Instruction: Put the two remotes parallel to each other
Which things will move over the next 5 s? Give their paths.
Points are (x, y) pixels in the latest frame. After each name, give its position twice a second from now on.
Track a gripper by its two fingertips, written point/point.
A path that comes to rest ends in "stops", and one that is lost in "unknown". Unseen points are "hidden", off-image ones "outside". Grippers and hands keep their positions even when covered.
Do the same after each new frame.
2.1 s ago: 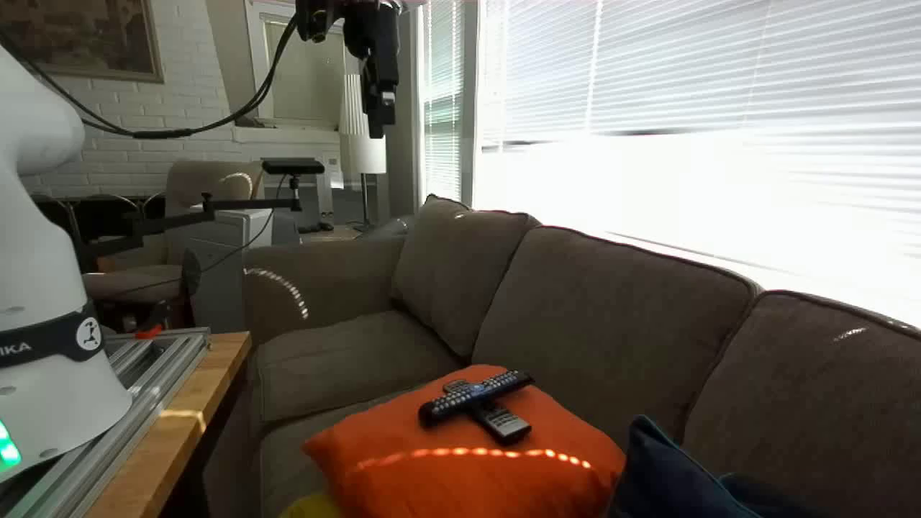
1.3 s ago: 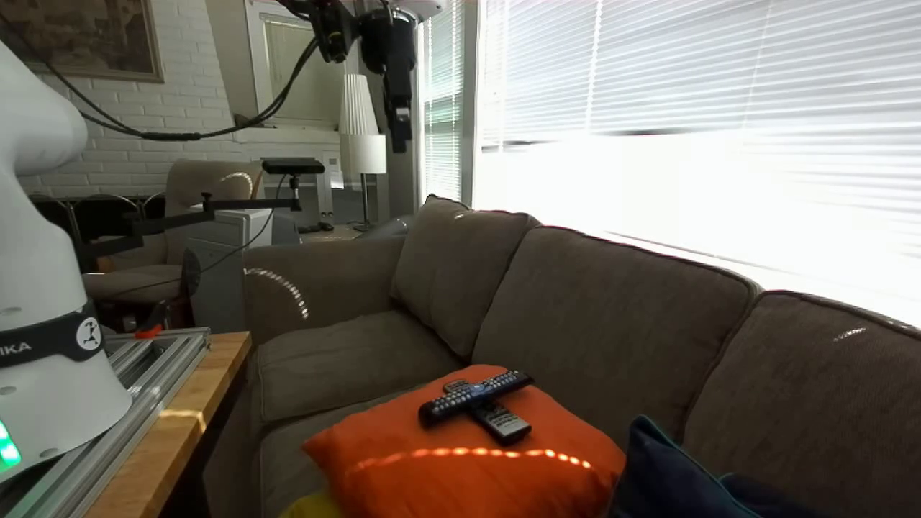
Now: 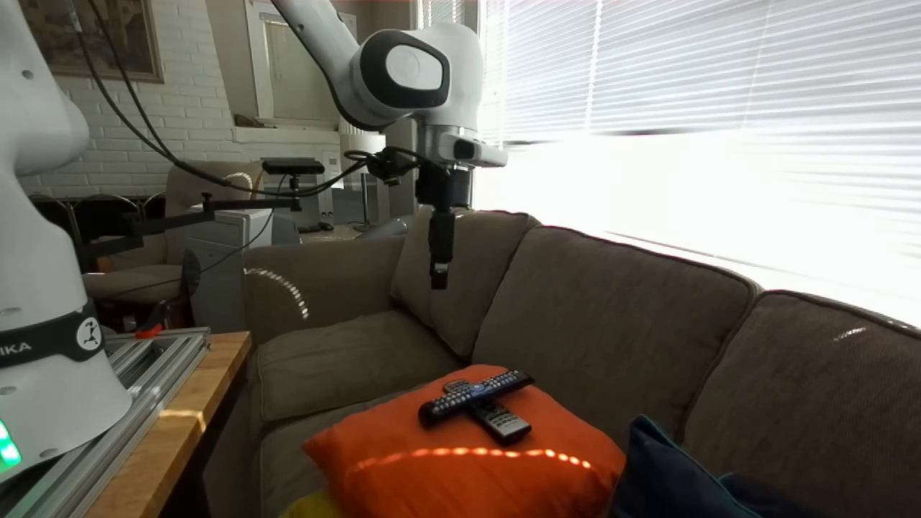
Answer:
gripper: (440, 288)/(438, 277) (464, 288)/(450, 272) (462, 310)/(435, 289) (471, 337)/(438, 316) (470, 371)/(442, 347) (449, 381)/(425, 355) (452, 393)/(428, 365) (452, 393)/(428, 366) (466, 404)/(440, 377) (474, 412)/(449, 385) (481, 409)/(466, 393)

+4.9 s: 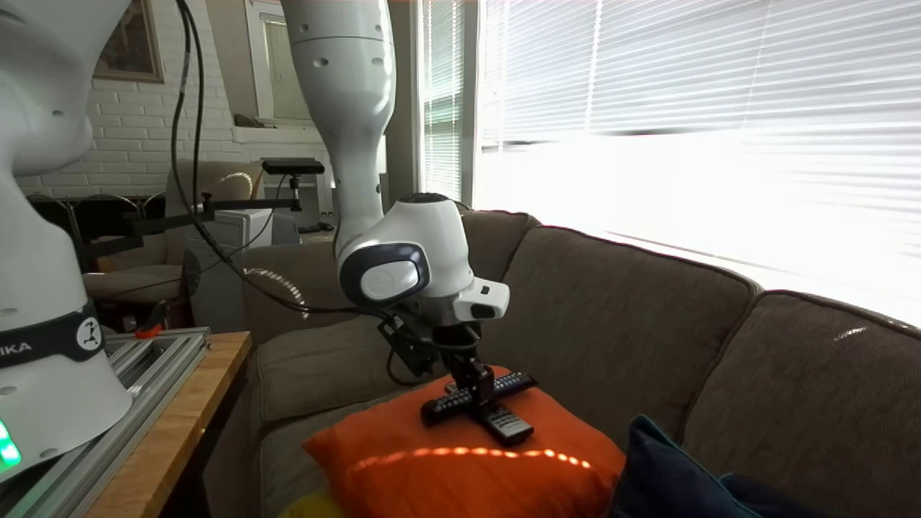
long black remote: (479, 396) (479, 382) (473, 354) (473, 356) (472, 357) (474, 357) (483, 362) (489, 371) (494, 376) (499, 382) (503, 387)
gripper: (481, 409)/(466, 394) (482, 395)/(466, 380) (481, 364)/(460, 353) (496, 361)/(468, 354) (495, 360)/(468, 353) (492, 359)/(463, 356) (496, 367)/(466, 365) (498, 371)/(471, 372) (501, 377)/(474, 379) (502, 380)/(476, 384) (504, 384)/(480, 390)

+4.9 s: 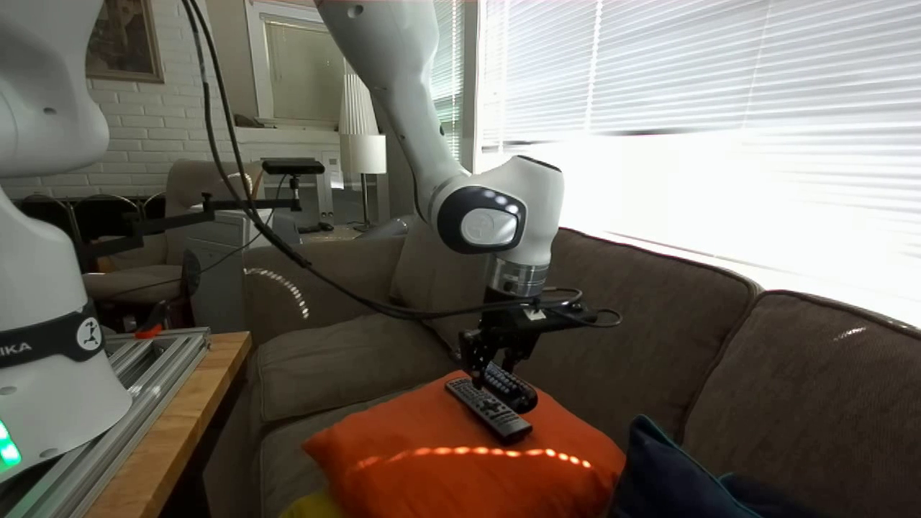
long black remote: (504, 384) (501, 394) (501, 396) (501, 399) (498, 398) stops
gripper: (504, 381)/(479, 387) (507, 394)/(483, 400) (507, 399)/(484, 406) (506, 398)/(484, 406) (508, 395)/(485, 402) (507, 394)/(484, 400) (500, 396)/(476, 402) (500, 397)/(475, 403) (499, 396)/(475, 402) (499, 395)/(474, 401) (510, 386)/(466, 394)

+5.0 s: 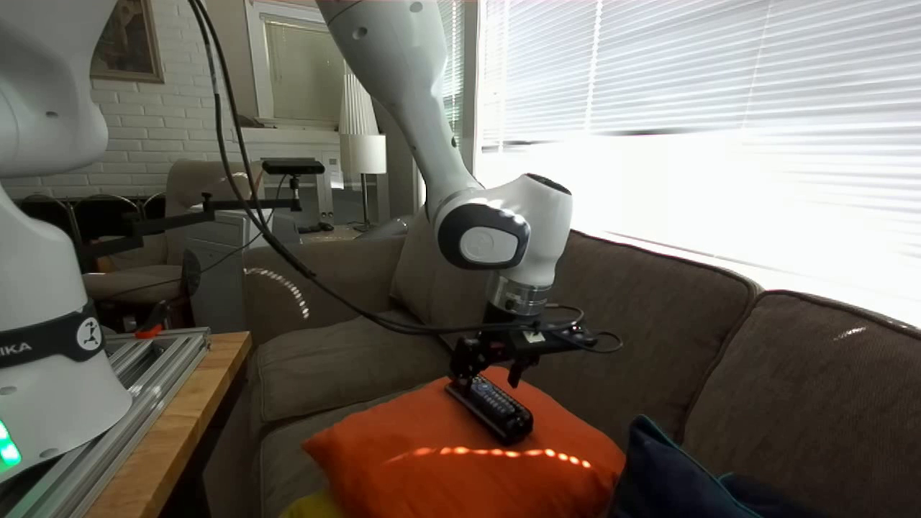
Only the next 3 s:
gripper: (510, 386)/(466, 394) (491, 354)/(445, 350) (496, 283)/(449, 273) (512, 255)/(464, 250) (490, 248)/(450, 232) (490, 232)/(457, 215) (489, 222)/(449, 208)

